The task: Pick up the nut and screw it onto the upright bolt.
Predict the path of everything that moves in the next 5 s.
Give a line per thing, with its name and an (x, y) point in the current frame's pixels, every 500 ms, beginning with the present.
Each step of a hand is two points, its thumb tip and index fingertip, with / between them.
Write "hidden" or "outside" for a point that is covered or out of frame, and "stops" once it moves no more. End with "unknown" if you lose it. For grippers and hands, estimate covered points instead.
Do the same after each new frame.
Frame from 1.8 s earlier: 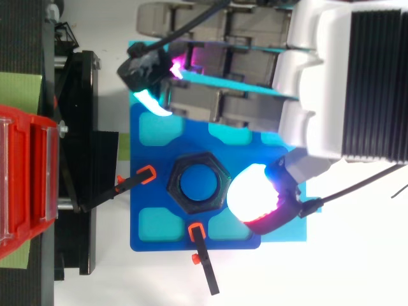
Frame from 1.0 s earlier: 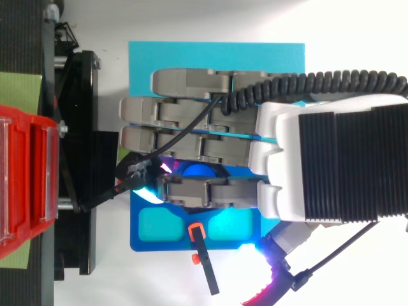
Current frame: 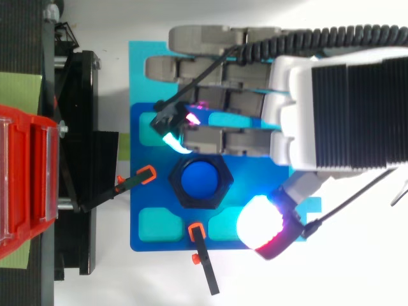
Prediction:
five-fingered robot hand: (249, 242)/(173, 142) (259, 209)/(196, 99) (254, 239)/(171, 134) (249, 291)/(146, 203) (249, 302)/(149, 217) (249, 286)/(154, 199) (252, 253)/(165, 165) (257, 223)/(178, 129) (258, 234)/(164, 144) (258, 277)/(143, 199) (259, 305)/(141, 241)

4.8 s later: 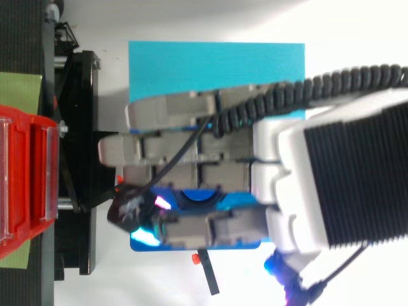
five-fingered robot hand: (260, 305)/(140, 233) (257, 305)/(142, 252) (256, 305)/(144, 251) (254, 297)/(148, 226) (253, 274)/(152, 204) (261, 244)/(157, 175) (267, 225)/(168, 152) (270, 218)/(193, 142) (272, 236)/(166, 151) (274, 257)/(146, 166) (272, 286)/(152, 201)

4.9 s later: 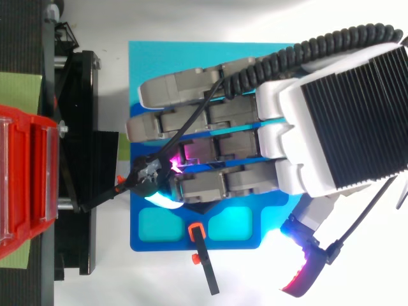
five-fingered robot hand: (273, 282)/(154, 198) (268, 301)/(145, 215) (266, 286)/(148, 203) (263, 271)/(151, 191) (265, 254)/(156, 176) (272, 231)/(169, 153) (277, 210)/(192, 135) (282, 213)/(197, 145) (283, 242)/(162, 178) (274, 279)/(148, 215) (263, 291)/(147, 229)

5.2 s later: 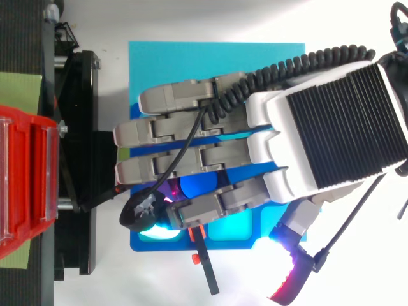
five-fingered robot hand: (259, 289)/(148, 229) (260, 269)/(154, 214) (265, 242)/(157, 180) (271, 219)/(171, 156) (277, 200)/(208, 125) (275, 220)/(170, 150) (270, 241)/(144, 174) (263, 251)/(142, 188) (259, 245)/(145, 185) (254, 241)/(147, 184) (256, 234)/(153, 177)

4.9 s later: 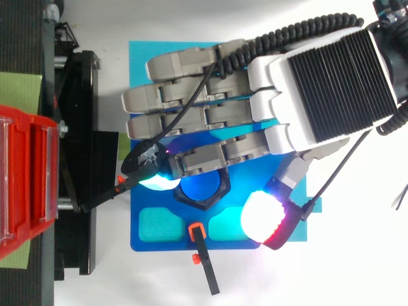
five-fingered robot hand: (254, 237)/(149, 180) (260, 223)/(167, 164) (266, 209)/(185, 148) (272, 198)/(208, 133) (276, 207)/(166, 132) (276, 251)/(148, 185) (271, 282)/(147, 218) (269, 280)/(148, 216) (269, 271)/(153, 210) (265, 271)/(152, 210) (264, 265)/(154, 206)

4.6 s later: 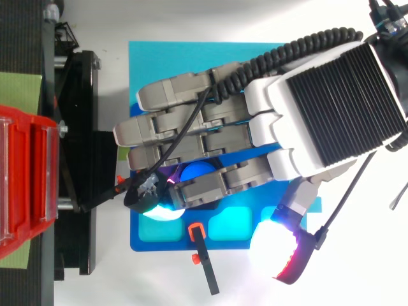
five-fingered robot hand: (265, 271)/(152, 210) (264, 264)/(155, 204) (266, 253)/(159, 194) (272, 236)/(166, 178) (275, 222)/(171, 166) (280, 214)/(183, 155) (283, 204)/(208, 140) (282, 237)/(162, 147) (277, 261)/(134, 160) (265, 271)/(131, 181) (253, 282)/(128, 203)

